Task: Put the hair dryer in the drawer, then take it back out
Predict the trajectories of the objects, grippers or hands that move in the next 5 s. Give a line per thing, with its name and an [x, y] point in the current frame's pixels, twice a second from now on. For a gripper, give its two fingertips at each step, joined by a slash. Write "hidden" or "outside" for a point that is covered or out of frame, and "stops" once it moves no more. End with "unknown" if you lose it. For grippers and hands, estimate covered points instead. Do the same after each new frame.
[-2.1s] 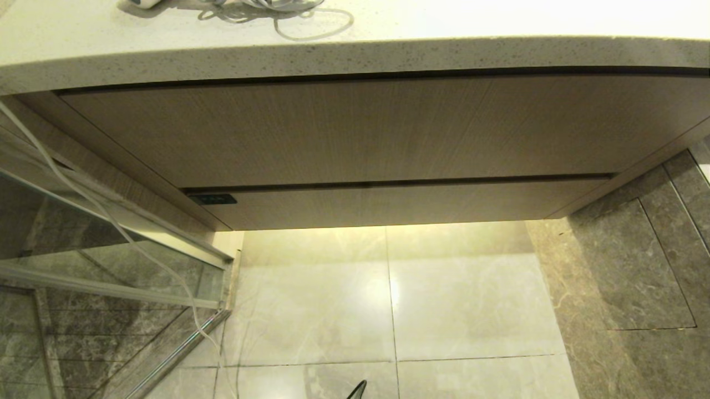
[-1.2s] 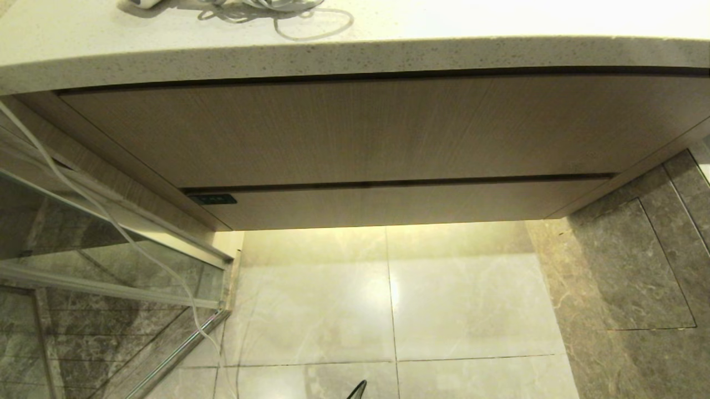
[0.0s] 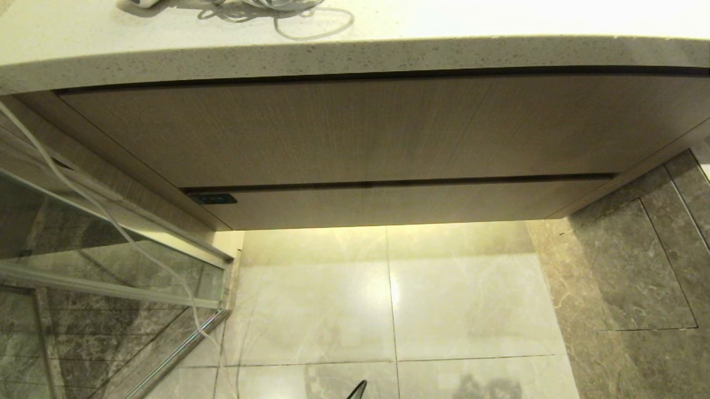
robot's right gripper: outside [705, 338]/[704, 335] [639, 268]/[640, 266] [571, 264]/[571, 262] [533, 262]/[533, 261] [519, 262]/[519, 260] [510, 257]/[510, 255] [500, 248]/[500, 247] [499, 262]/[497, 236] [494, 267]/[493, 226] [486, 272]/[488, 225]

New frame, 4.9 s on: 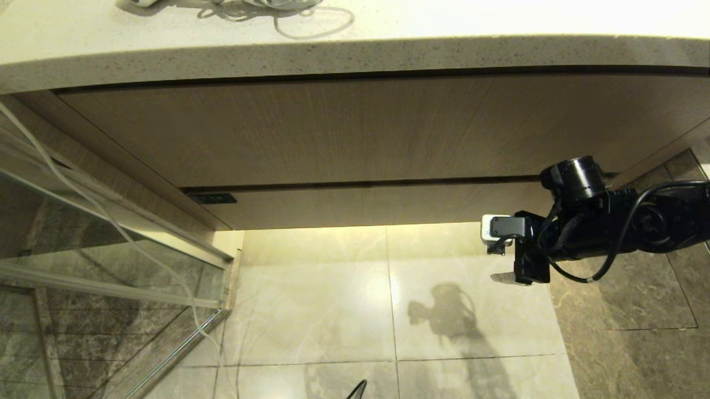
robot's right gripper: [489, 272]/[489, 226] [478, 265]/[483, 218] [464, 256]/[470, 208] [459, 254]/[466, 207] [454, 241]/[464, 194] [451, 234]/[462, 189] [452, 230]/[464, 187] [453, 226]/[465, 184] [451, 219]/[464, 177] stops

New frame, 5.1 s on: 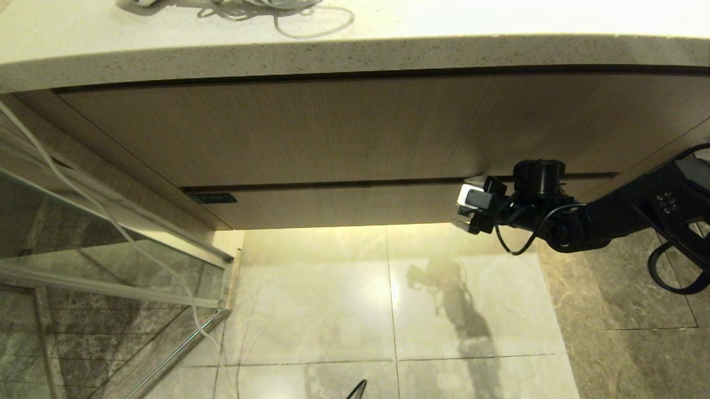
light wooden drawer: [394, 205] [394, 205] [394, 205] [395, 208] [395, 210] [396, 214] [396, 218] [396, 222] [396, 226] stops
robot's right gripper: [454, 217]/[467, 177] [453, 220]/[466, 181] [452, 228]/[464, 190] [453, 238]/[463, 199] [455, 243]/[464, 204] [457, 247]/[465, 208] [461, 257]/[468, 217] [478, 255]/[483, 211] [506, 273]/[504, 222] [500, 261]/[501, 211] [483, 244]/[488, 199]

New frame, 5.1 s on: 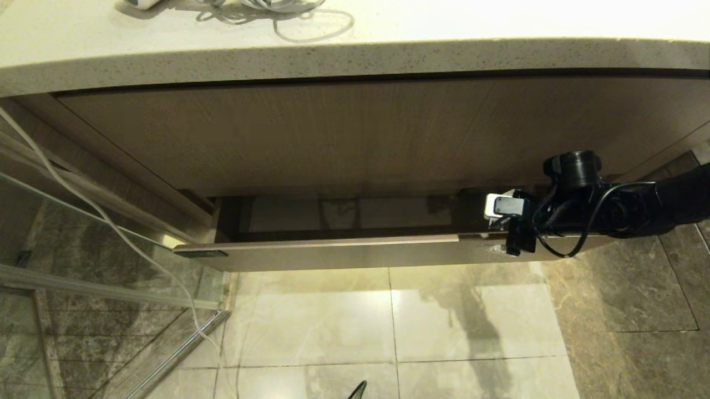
light wooden drawer: [397, 229] [399, 237] [402, 248] [405, 262] [408, 279] [408, 287] stops
robot's right gripper: [483, 242]/[489, 197] [516, 256]/[519, 206] [521, 262]/[524, 212] [532, 268]/[533, 215] [544, 264]/[545, 207] [558, 233]/[559, 204] [603, 233]/[603, 231] [662, 277]/[661, 274] [678, 253]/[677, 251] [688, 223]/[690, 222] outside

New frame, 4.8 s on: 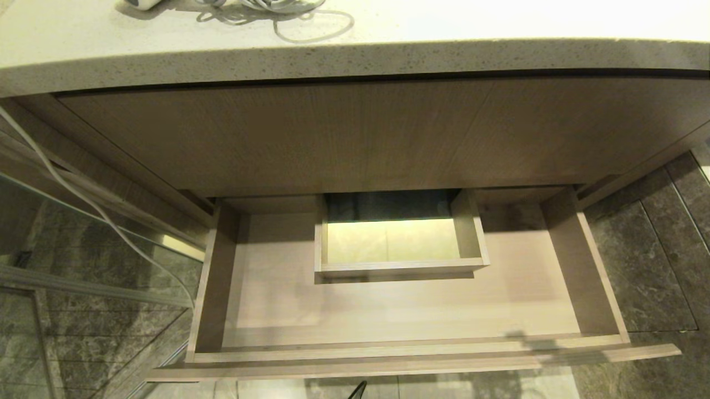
light wooden drawer: [408, 287] [408, 287] [408, 287] [408, 287] [408, 287] [408, 287] [410, 287] [427, 287] [436, 285] stops

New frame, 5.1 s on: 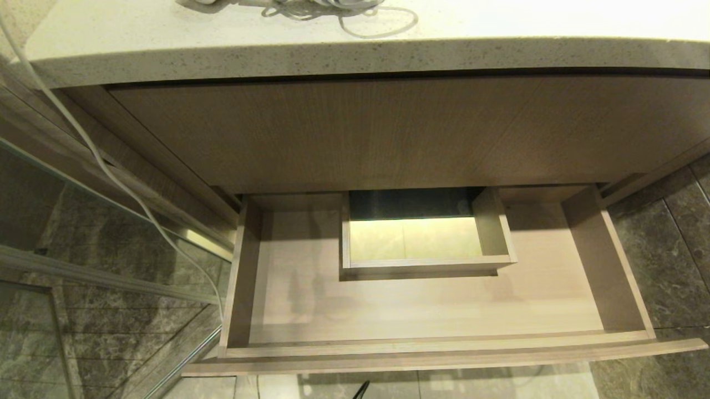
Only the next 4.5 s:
light wooden drawer: [436, 284] [436, 284] [433, 288] [429, 297] [426, 305] [426, 307] [426, 308] [427, 313] [428, 319] [430, 326]

